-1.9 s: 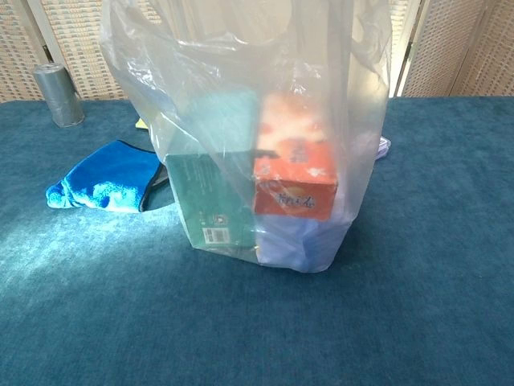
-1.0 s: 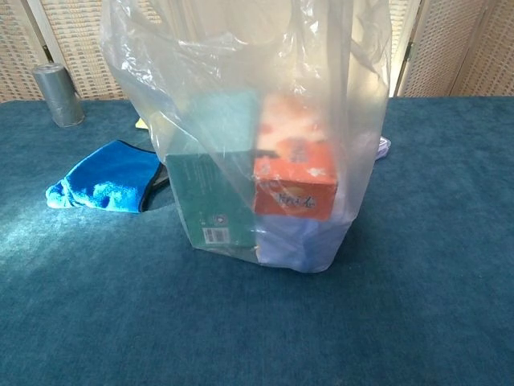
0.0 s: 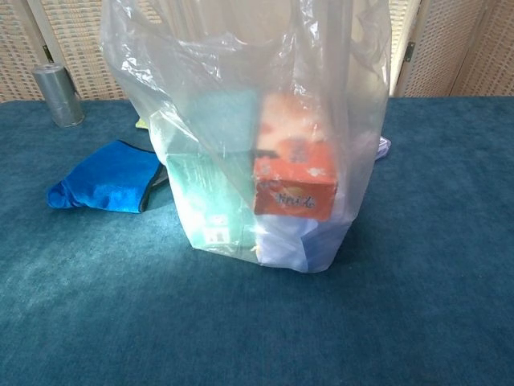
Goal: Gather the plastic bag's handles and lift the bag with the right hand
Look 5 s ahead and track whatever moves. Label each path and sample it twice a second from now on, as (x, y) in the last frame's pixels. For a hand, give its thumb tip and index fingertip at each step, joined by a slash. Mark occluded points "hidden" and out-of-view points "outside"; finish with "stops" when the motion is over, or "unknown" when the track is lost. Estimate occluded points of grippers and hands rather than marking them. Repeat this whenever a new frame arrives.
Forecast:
right robot hand: outside outside outside outside outside (492, 37)/(460, 9) (471, 58)/(399, 23) (426, 0)/(351, 22) (361, 0)/(286, 12) (321, 0)/(243, 6) (285, 0)/(208, 0)

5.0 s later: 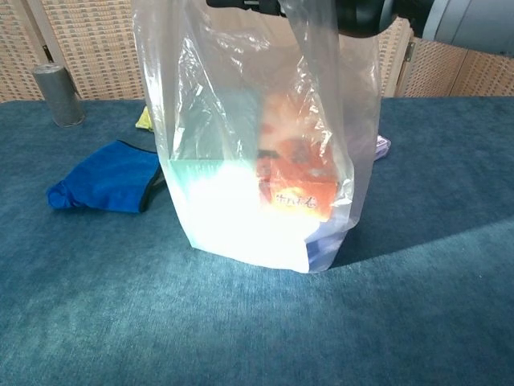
clear plastic bag with boxes: (261, 127) (265, 131) (267, 134) (265, 137) (263, 140) (263, 141) (262, 139) (259, 139) (258, 138) stops
right robot hand: (285, 0)/(208, 0) (261, 0)/(185, 0) (249, 0)/(173, 0) (241, 0)/(155, 2) (237, 0)/(154, 2) (237, 0)/(164, 1) (235, 0)/(157, 0) (233, 0)/(152, 0) (237, 0)/(155, 0) (247, 0)/(167, 0) outside

